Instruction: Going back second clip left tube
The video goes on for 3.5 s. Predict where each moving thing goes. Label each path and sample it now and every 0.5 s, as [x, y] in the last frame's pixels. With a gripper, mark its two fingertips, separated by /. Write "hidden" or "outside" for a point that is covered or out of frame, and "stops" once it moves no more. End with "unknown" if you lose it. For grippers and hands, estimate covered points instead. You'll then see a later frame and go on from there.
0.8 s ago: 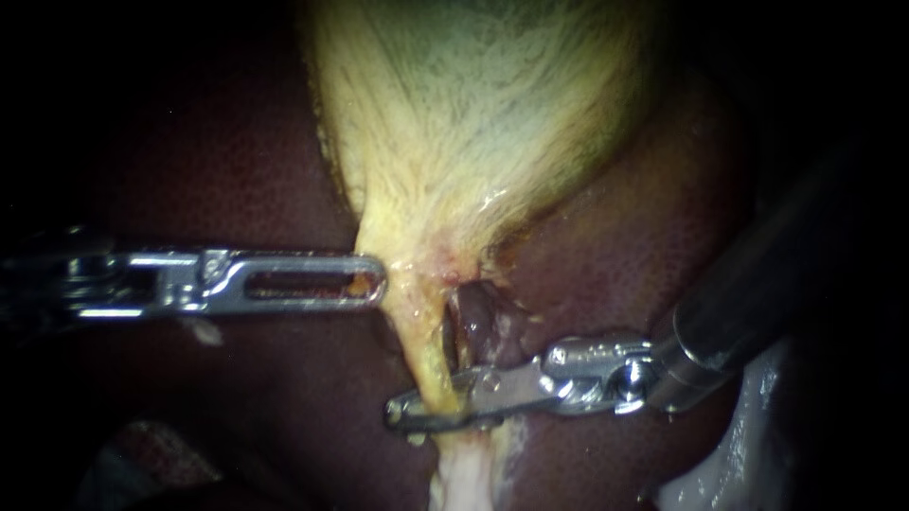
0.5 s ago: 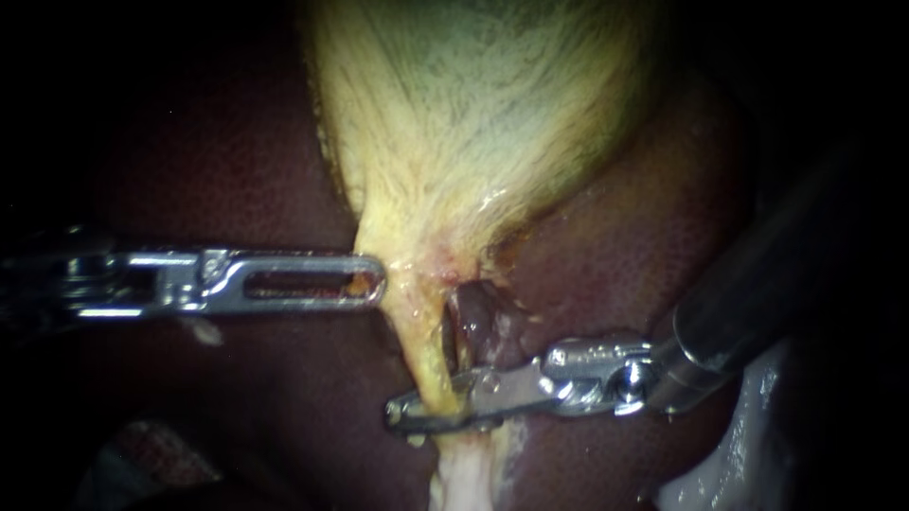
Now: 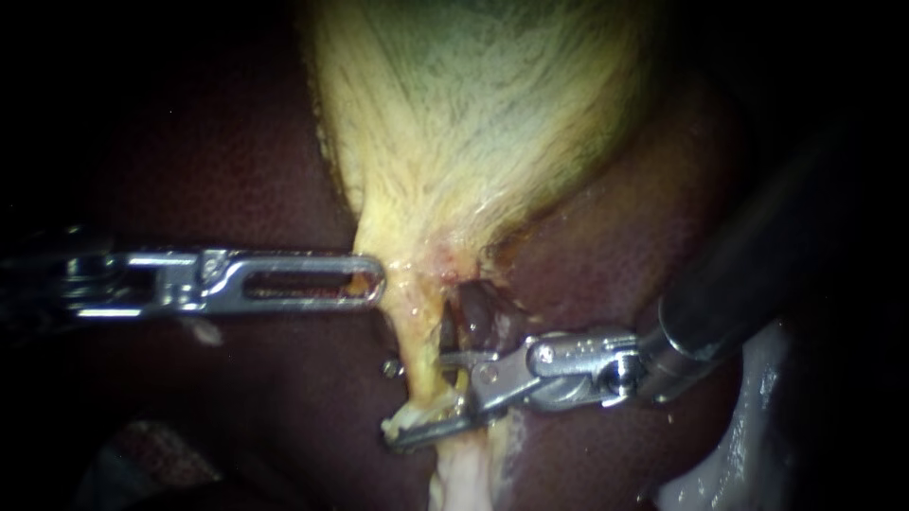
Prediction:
right gripper: [386, 369]/[391, 446] [378, 376]/[385, 454] [370, 382]/[380, 462] [374, 396]/[393, 476] [380, 385]/[397, 467] [436, 355]/[442, 436] [501, 321]/[499, 403] [541, 291]/[550, 382]

